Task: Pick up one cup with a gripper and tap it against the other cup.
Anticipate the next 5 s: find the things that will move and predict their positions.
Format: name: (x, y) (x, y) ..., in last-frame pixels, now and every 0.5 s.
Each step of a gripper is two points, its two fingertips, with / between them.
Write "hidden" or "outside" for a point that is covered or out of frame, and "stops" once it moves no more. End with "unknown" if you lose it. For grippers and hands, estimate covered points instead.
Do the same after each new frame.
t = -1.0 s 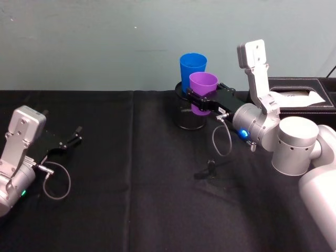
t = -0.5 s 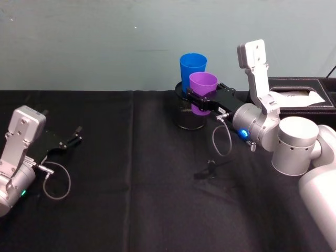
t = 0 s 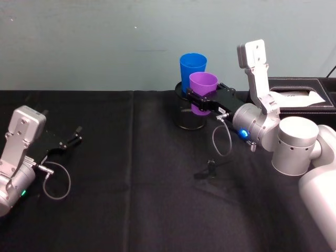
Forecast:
purple plastic cup: (203, 93) (203, 93) (203, 93) (203, 93) (203, 93) (203, 93) (203, 93) (203, 93) (196, 124) (191, 149) (191, 157)
right gripper: (187, 90)/(212, 83) (187, 90)/(212, 83) (187, 90)/(212, 83) (187, 90)/(212, 83) (187, 90)/(212, 83) (187, 90)/(212, 83) (187, 90)/(212, 83) (187, 90)/(212, 83) (180, 123)/(206, 114) (175, 150)/(202, 139) (189, 138)/(220, 127)

